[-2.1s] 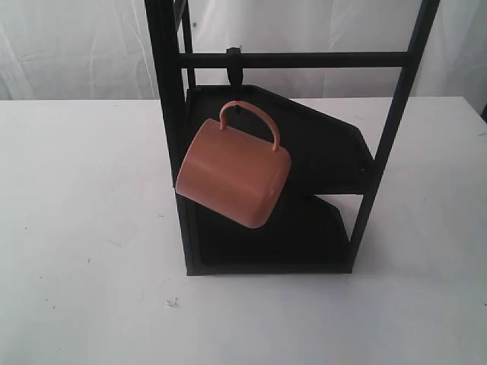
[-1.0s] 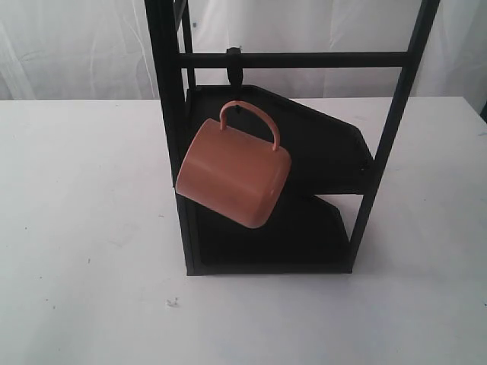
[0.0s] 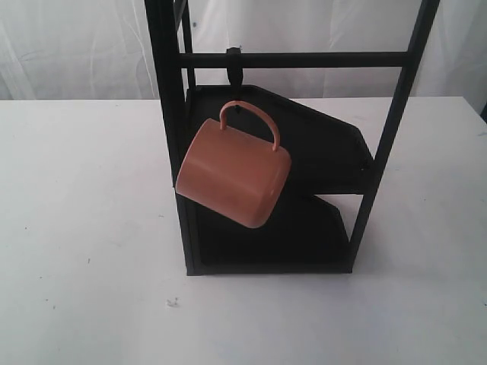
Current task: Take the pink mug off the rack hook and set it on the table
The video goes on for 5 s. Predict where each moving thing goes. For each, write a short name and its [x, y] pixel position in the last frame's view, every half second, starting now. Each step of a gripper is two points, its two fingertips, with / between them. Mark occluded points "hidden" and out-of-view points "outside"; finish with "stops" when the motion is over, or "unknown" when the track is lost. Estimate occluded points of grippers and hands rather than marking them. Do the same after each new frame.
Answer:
pink mug: [234, 169] [234, 169] [234, 169] [234, 169] [234, 169] [236, 169] [243, 172] [243, 173] [239, 168] [235, 160] [231, 171]
robot's left gripper: outside [32, 255]/[34, 259] [93, 210]/[94, 215] [126, 190]/[132, 209] [157, 136]/[180, 172] [174, 140]/[194, 179] [206, 175]/[219, 219] [215, 170]/[232, 206] [215, 173]/[226, 194] [220, 180]/[224, 189] [218, 172]/[222, 181]

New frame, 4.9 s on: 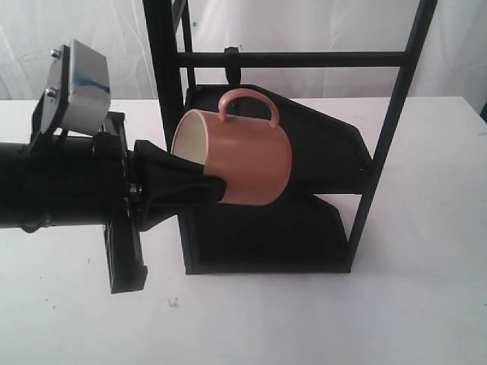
pink mug: [232, 154] [225, 238] [207, 301] [144, 279] [82, 256] [37, 236] [63, 224] [89, 212] [95, 215] [99, 219] [109, 224]
robot's left gripper: [222, 179]/[226, 187] [192, 196]/[194, 208] [159, 363]/outside [69, 314]/[70, 327] outside [49, 241]/[56, 247] [83, 205]/[91, 211] [107, 206]/[114, 210] [110, 220]/[116, 224] [113, 227]/[119, 232] [129, 230]/[135, 233]

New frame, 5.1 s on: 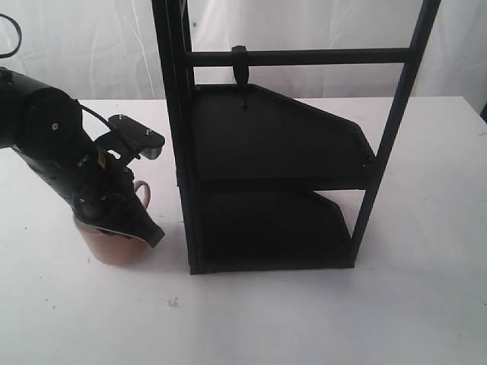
robot's left gripper: [130, 230]/[137, 234] [131, 231]/[137, 235] [131, 231]/[137, 235] [131, 231]/[138, 234] [123, 220]/[149, 235] [51, 157]/[54, 159] outside outside outside outside outside

